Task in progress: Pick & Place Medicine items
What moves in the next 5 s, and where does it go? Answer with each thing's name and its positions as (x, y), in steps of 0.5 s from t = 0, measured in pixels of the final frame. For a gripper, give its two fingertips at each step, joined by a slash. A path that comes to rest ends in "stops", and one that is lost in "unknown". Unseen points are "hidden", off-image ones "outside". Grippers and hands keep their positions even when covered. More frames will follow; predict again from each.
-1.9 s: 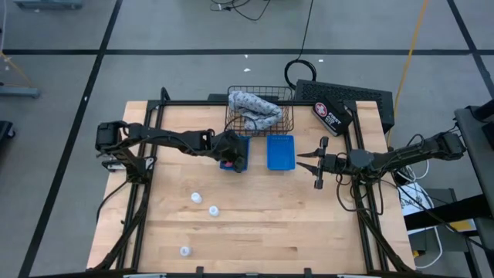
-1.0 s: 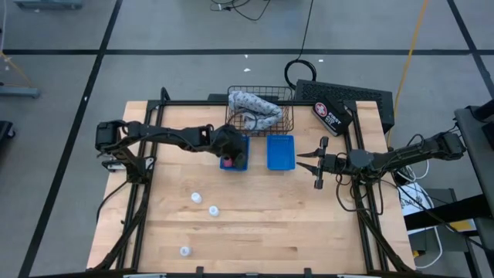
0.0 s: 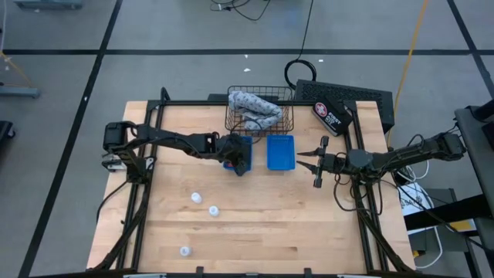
robot's left gripper: (244, 158)/(244, 158) (243, 157)/(243, 157) (241, 151)/(241, 151) (228, 148)/(228, 148) (215, 176)/(215, 177) (196, 220)/(197, 221) (229, 228)/(229, 231) (216, 251)/(216, 258) (174, 248)/(177, 252) (177, 255)/(182, 264) (183, 251)/(186, 262)

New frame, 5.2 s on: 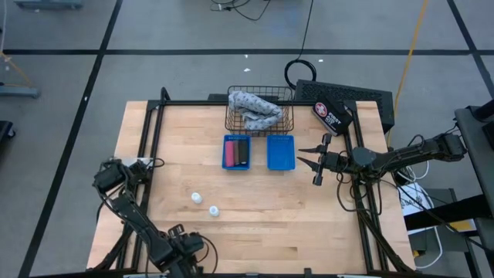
small clear bottle with white cap: hidden hidden hidden hidden hidden hidden hidden (240, 202) hidden (230, 222) (228, 230)
small clear bottle with white cap: (214, 211) (214, 211) (214, 211) (214, 211) hidden (222, 195) (222, 195) (222, 195) hidden hidden (222, 195)
robot's left gripper: (190, 244)/(193, 255) (198, 242)/(201, 253) (200, 244)/(202, 251) (215, 226)/(215, 234) (247, 204)/(247, 211) (253, 194)/(253, 201) (255, 194)/(256, 202) (254, 188)/(255, 198) (253, 181)/(254, 192) (245, 190)/(246, 200) (246, 187)/(247, 197)

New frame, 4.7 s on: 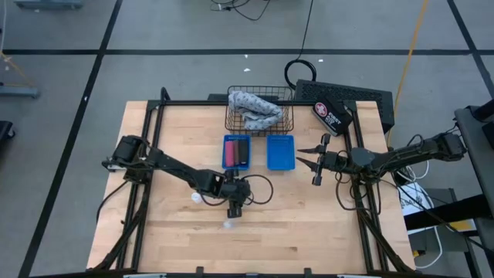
small clear bottle with white cap: (230, 222) (227, 235) (226, 235) (227, 236) (228, 235) hidden hidden hidden hidden (233, 240) (239, 239)
robot's left gripper: (245, 189)/(245, 200) (246, 187)/(247, 198) (227, 211)/(228, 222) (223, 220)/(223, 231) (223, 221)/(223, 232) (222, 221)/(225, 231) (223, 222)/(226, 236) (227, 220)/(228, 235) (224, 225)/(226, 240) (227, 230)/(226, 245) (238, 219)/(237, 233)

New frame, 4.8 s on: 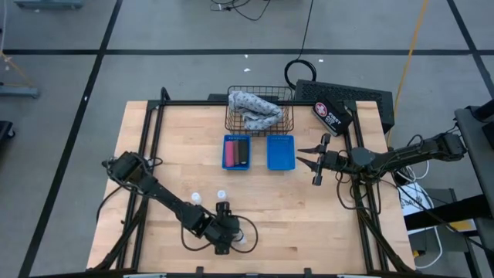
small clear bottle with white cap: (239, 237) (239, 243) (239, 249) (239, 242) (239, 240) (243, 235) (251, 228) (254, 225) (256, 227) (257, 229) (260, 225)
robot's left gripper: (236, 222)/(236, 237) (242, 216)/(242, 231) (240, 219)/(240, 234) (235, 221)/(232, 236) (239, 224)/(236, 240) (240, 225)/(238, 240) (245, 216)/(243, 229) (251, 216)/(250, 225) (250, 220)/(249, 233) (254, 219)/(253, 234) (256, 217)/(256, 227)

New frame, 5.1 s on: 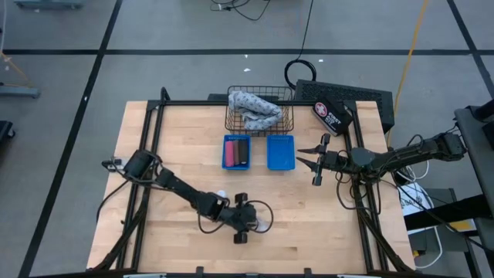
small clear bottle with white cap: (261, 225) (273, 230) (279, 232) (278, 229) (276, 226) (287, 198) (287, 185) (283, 178) (279, 173) (271, 176) (270, 170)
robot's left gripper: (257, 217)/(256, 225) (258, 212)/(259, 221) (259, 194)/(261, 207) (260, 183)/(264, 195) (264, 183)/(268, 196) (275, 173)/(278, 187) (273, 168)/(273, 180) (274, 169)/(272, 182) (275, 170)/(272, 184) (280, 170)/(277, 184) (279, 169)/(278, 178)
robot's right gripper: (297, 155)/(298, 150) (296, 160)/(297, 155) (290, 219)/(286, 206) (281, 233)/(277, 222) (279, 229)/(277, 223) (287, 200)/(288, 194) (283, 187)/(284, 180) (279, 181)/(280, 175) (276, 177)/(276, 170) (268, 180)/(269, 172) (267, 173)/(269, 164)

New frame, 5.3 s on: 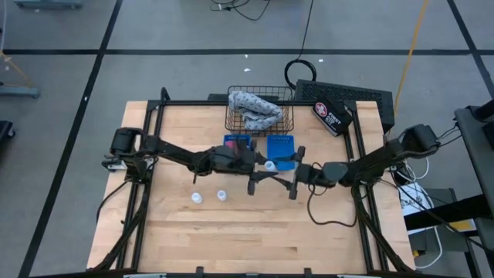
small clear bottle with white cap: (270, 166) (265, 181) (257, 198) (255, 199) (253, 203) (253, 205) (254, 204) (257, 201) (262, 192) (273, 161) (279, 143)
robot's left gripper: (278, 168)/(277, 176) (272, 179)/(271, 187) (264, 201)/(261, 207) (260, 201)/(259, 207) (259, 208)/(256, 213) (258, 207)/(256, 212) (262, 199)/(259, 205) (265, 194)/(262, 202) (265, 159)/(259, 173) (263, 146)/(264, 162) (263, 148)/(265, 165)
robot's right gripper: (270, 173)/(274, 158) (277, 175)/(279, 162) (269, 196)/(264, 183) (259, 207)/(252, 195) (257, 210)/(250, 200) (256, 209)/(253, 204) (259, 201)/(257, 196) (262, 202)/(259, 197) (264, 190)/(262, 185) (285, 147)/(285, 142) (281, 147)/(281, 142)

